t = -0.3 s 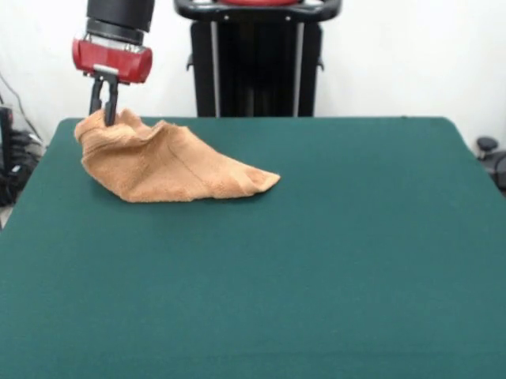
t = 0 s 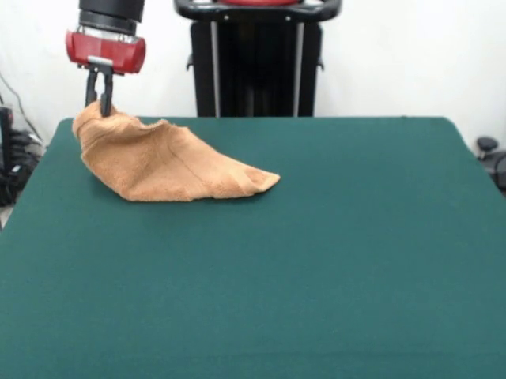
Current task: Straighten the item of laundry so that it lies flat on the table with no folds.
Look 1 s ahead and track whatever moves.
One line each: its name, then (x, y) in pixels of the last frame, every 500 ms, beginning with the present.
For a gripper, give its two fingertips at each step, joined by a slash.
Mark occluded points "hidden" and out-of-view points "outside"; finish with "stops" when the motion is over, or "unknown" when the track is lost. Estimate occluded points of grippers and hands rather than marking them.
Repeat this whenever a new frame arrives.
orange towel: (160, 161) (156, 160) (144, 163)
gripper: (101, 117)/(100, 117) (90, 115)/(89, 115) (52, 153)/(51, 153)

